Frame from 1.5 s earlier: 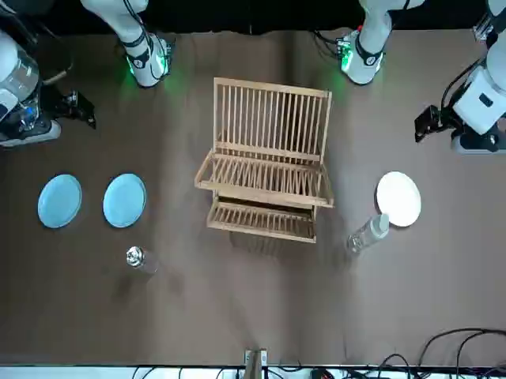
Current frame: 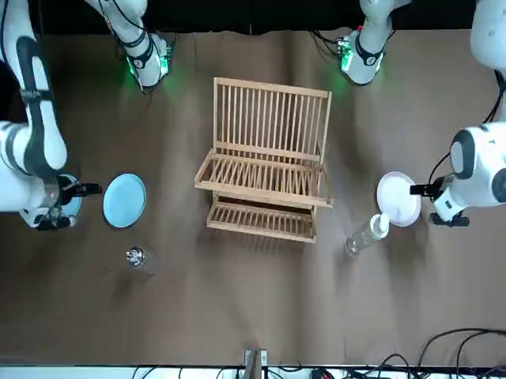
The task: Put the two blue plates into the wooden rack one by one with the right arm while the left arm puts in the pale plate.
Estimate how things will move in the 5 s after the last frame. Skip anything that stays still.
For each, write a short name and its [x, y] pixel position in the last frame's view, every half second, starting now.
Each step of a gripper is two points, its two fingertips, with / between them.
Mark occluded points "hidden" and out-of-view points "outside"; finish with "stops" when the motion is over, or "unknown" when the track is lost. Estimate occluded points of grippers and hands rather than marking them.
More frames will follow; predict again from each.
blue plate: [124, 201] [124, 201] [124, 201] [125, 197] [126, 188] [125, 172] [126, 128] [152, 88] [202, 87] [224, 104] [236, 119]
pale plate: [398, 199] [399, 200] [400, 200] [400, 195] [401, 175] [394, 145] [361, 108] [322, 105] [308, 118] [302, 126] [299, 133]
left gripper: [100, 188]/[102, 191] [104, 190]/[104, 193] [107, 193]/[106, 195] [110, 193]/[108, 195] [111, 189]/[109, 192] [109, 175]/[109, 178] [105, 128]/[106, 132] [128, 81]/[129, 87] [179, 77]/[179, 82] [205, 90]/[203, 95] [217, 102]/[215, 108]
right gripper: [410, 189]/[413, 192] [413, 193]/[415, 195] [415, 197]/[416, 199] [417, 193]/[419, 195] [421, 174]/[422, 176] [418, 143]/[419, 146] [386, 104]/[386, 109] [344, 100]/[344, 106] [330, 110]/[330, 115] [325, 122]/[326, 129] [328, 137]/[329, 144]

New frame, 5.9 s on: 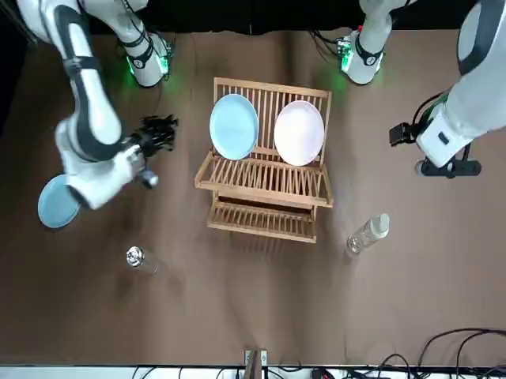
blue plate: [59, 201] [59, 201] [59, 201] [59, 201] [59, 201] [60, 200] [66, 194] [72, 188] [85, 151] [122, 108] [180, 84]
left gripper: [177, 121]/[174, 126] [101, 148]/[99, 152] [53, 173]/[58, 176] [43, 184]/[46, 188] [42, 194]/[44, 197] [46, 195]/[45, 198] [51, 190]/[50, 192] [56, 184]/[55, 187] [66, 152]/[66, 156] [101, 111]/[102, 116] [156, 81]/[157, 87]
right gripper: [391, 145]/[391, 138] [398, 148]/[398, 140] [408, 146]/[407, 139] [422, 131]/[422, 125] [420, 132]/[419, 126] stops

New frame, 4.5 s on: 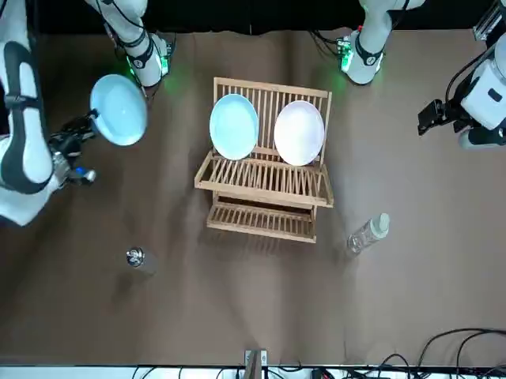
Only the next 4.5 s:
blue plate: [119, 110] [176, 86] [199, 94] [218, 105] [233, 118] [234, 129] stops
left gripper: [97, 113]/[98, 118] [152, 83]/[153, 89] [176, 84]/[176, 90] [198, 88]/[198, 93] [215, 90]/[214, 96] [211, 98]/[208, 102] [179, 127]/[176, 132] [142, 142]/[140, 147] [118, 127]/[117, 126] [102, 118]/[101, 111]

